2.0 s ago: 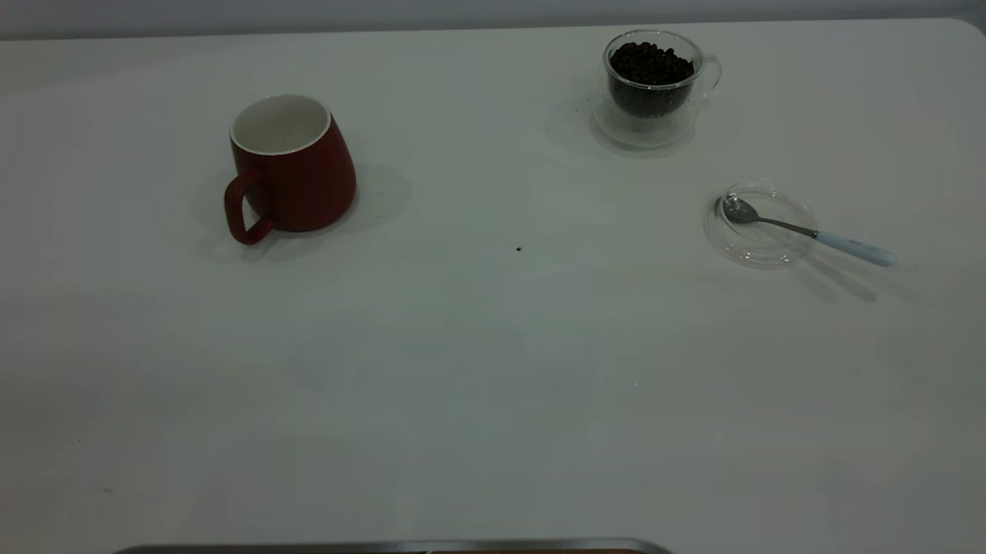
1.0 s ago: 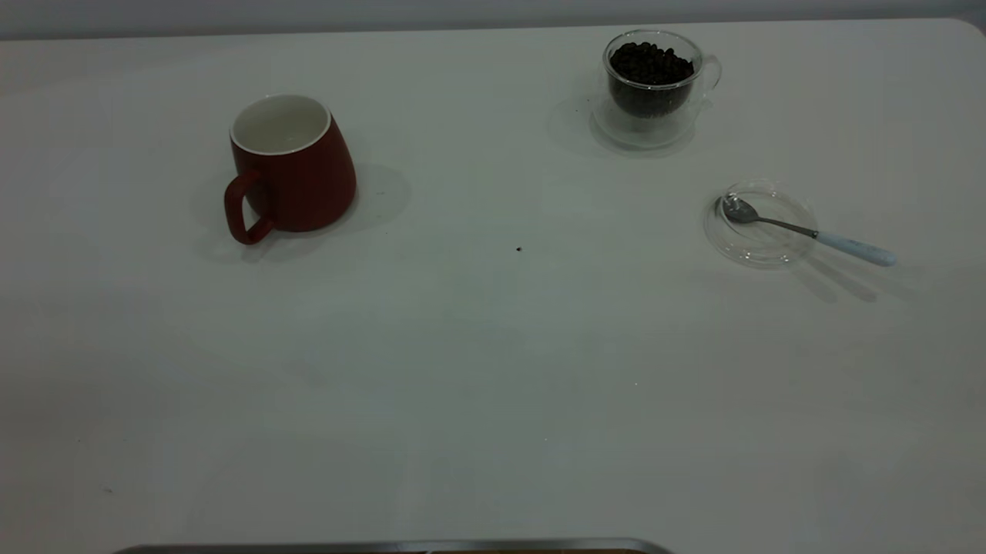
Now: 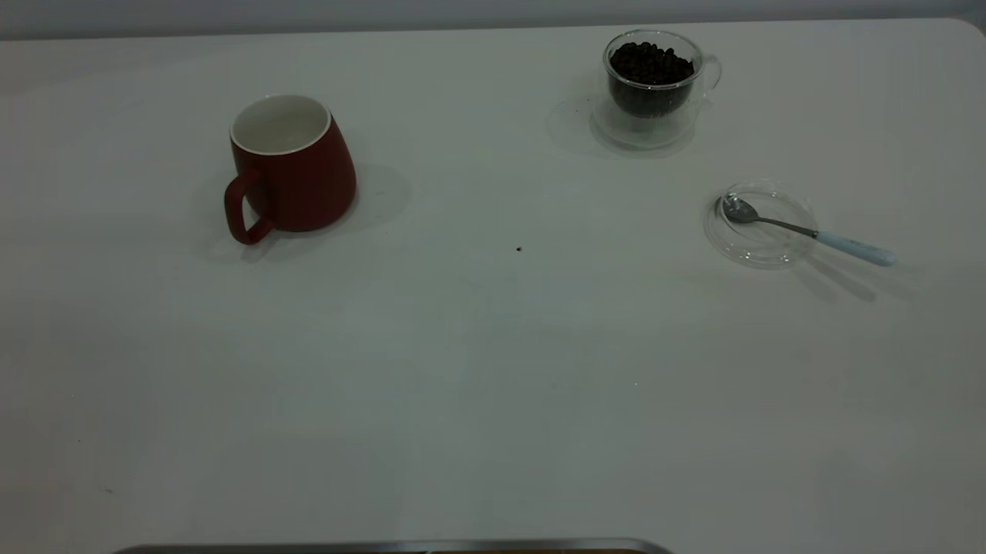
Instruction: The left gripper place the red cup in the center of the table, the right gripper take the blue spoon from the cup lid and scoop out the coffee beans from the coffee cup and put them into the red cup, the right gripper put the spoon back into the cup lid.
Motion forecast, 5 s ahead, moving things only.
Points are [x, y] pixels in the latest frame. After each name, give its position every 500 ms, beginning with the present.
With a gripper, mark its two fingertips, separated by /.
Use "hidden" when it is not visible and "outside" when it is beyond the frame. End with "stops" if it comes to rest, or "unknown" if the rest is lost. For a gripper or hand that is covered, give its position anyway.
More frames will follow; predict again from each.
red cup: [291, 166] [291, 166] [291, 166] [291, 166] [291, 166] [291, 166] [312, 163] [351, 165] [397, 169] [429, 170] [456, 171]
robot's left gripper: outside outside [20, 64]/[85, 86] [140, 77]/[184, 116] [165, 98]/[202, 143] [192, 122]/[221, 167] [251, 125]/[260, 176] [310, 142]/[313, 194] [368, 165]/[370, 217] [414, 165]/[420, 218] [367, 40]/[384, 92]

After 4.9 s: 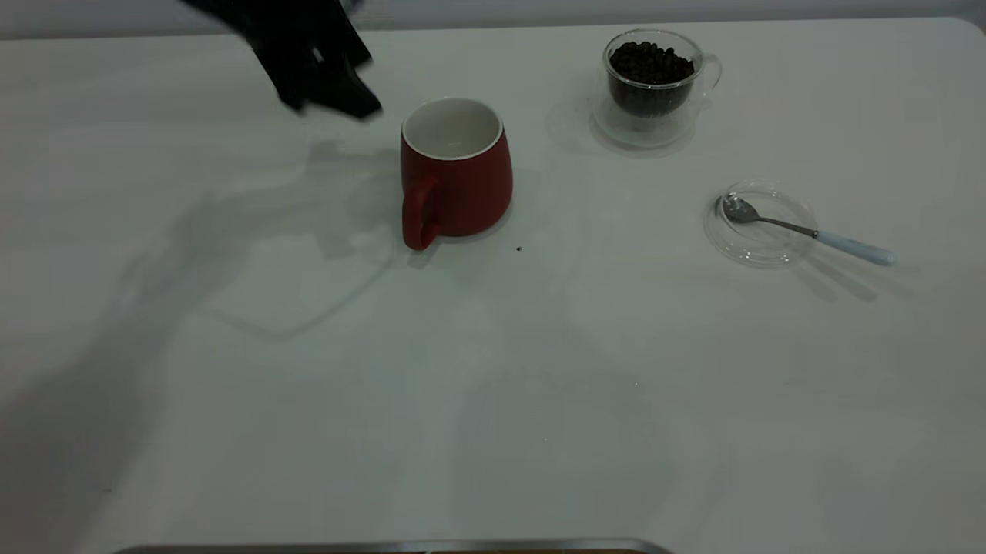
robot's left gripper: [383, 70]/[398, 122] outside outside outside outside outside outside outside stops

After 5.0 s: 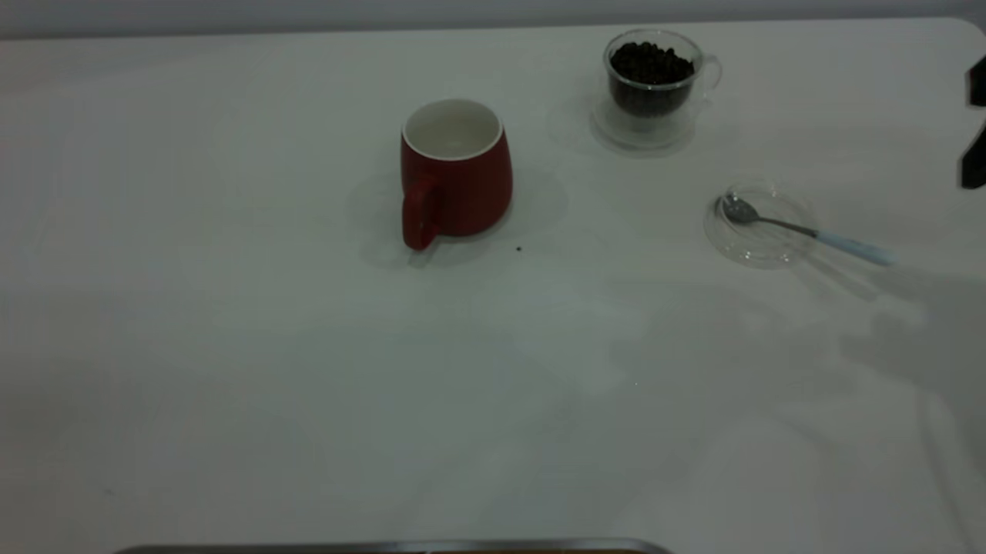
robot's right gripper: outside outside outside [978, 252]/outside [943, 271]/[972, 325] [935, 263]/[961, 316] [920, 267]/[944, 320] [903, 268]/[927, 319] [907, 262]/[928, 307] [904, 268]/[924, 312] [908, 276]/[921, 304]

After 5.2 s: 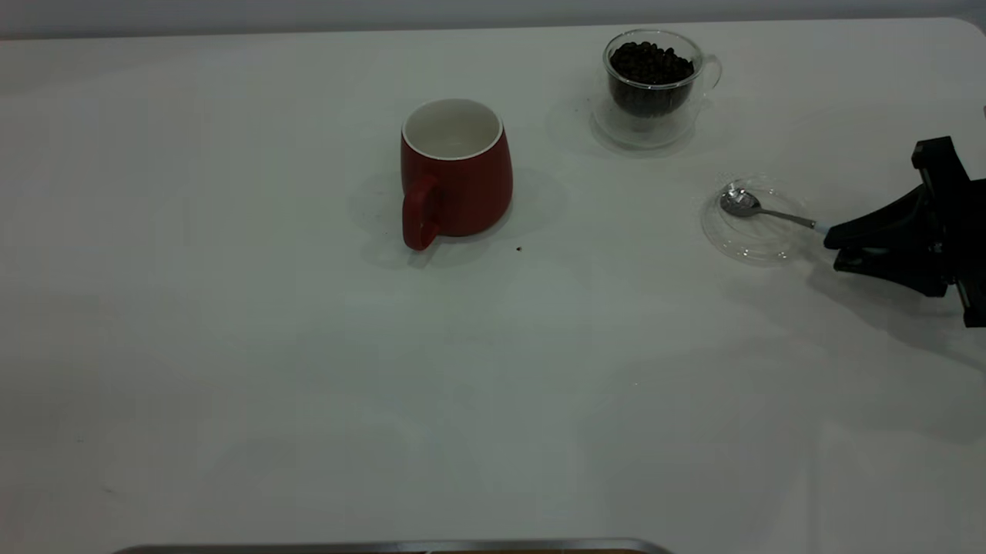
blue-handled spoon: [804, 223] [806, 214] [807, 205] [818, 166] hidden [740, 29] [729, 40] [710, 60] [697, 72] [703, 67] [703, 61]
robot's right gripper: [909, 276]/[916, 294] [902, 271]/[907, 282] [906, 264]/[910, 275] [934, 170]/[938, 182] outside [853, 6]/[861, 14] [857, 18]/[865, 26] [811, 52]/[820, 60] [803, 58]/[810, 67] [809, 56]/[816, 65] [819, 50]/[825, 60]

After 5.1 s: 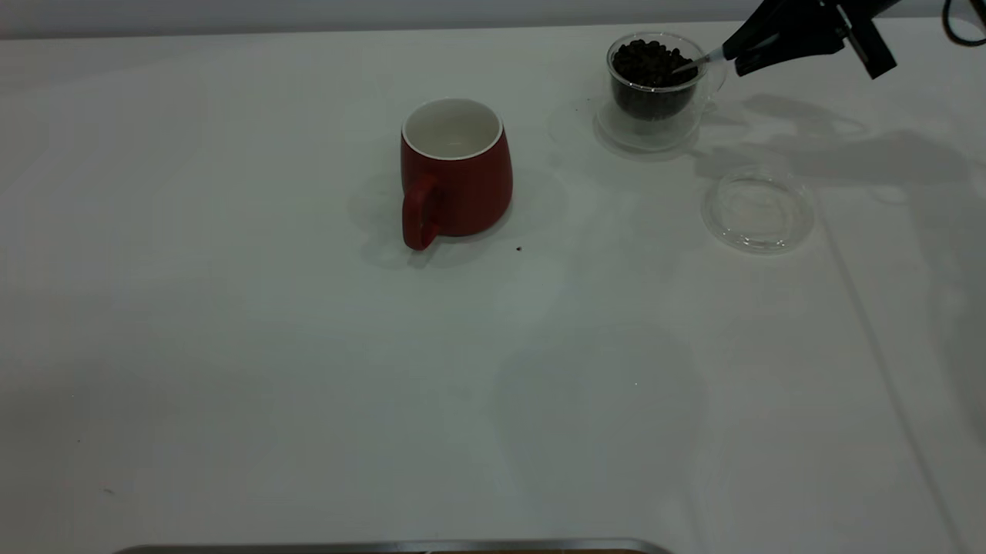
blue-handled spoon: [703, 60] [717, 60] [710, 50] [718, 39] [720, 20] hidden hidden hidden hidden [515, 38] [521, 97]
robot's right gripper: [815, 53]/[821, 62] [831, 55]/[836, 65] [825, 47]/[829, 57] [828, 37]/[832, 47] [845, 20]/[848, 31] outside/[839, 11] outside outside outside [641, 29]/[646, 41] [637, 87]/[642, 96]

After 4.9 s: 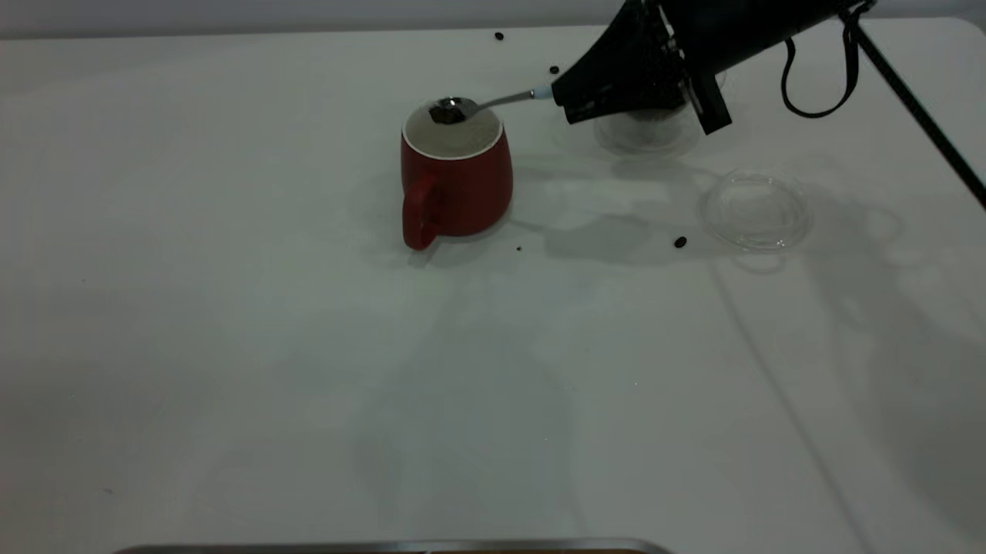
blue-handled spoon: [521, 97] hidden hidden hidden [810, 123] [813, 165] [812, 201] [802, 206] [787, 207] [778, 213] [775, 223]
robot's right gripper: [634, 79]/[640, 89] [638, 105]/[645, 111] [640, 42]/[648, 48] outside [937, 89]/[943, 102] [926, 196]/[929, 209] [911, 233]/[914, 245] [898, 235]/[901, 247] [875, 251]/[877, 262] [861, 268]/[863, 281] [849, 287]/[852, 304]

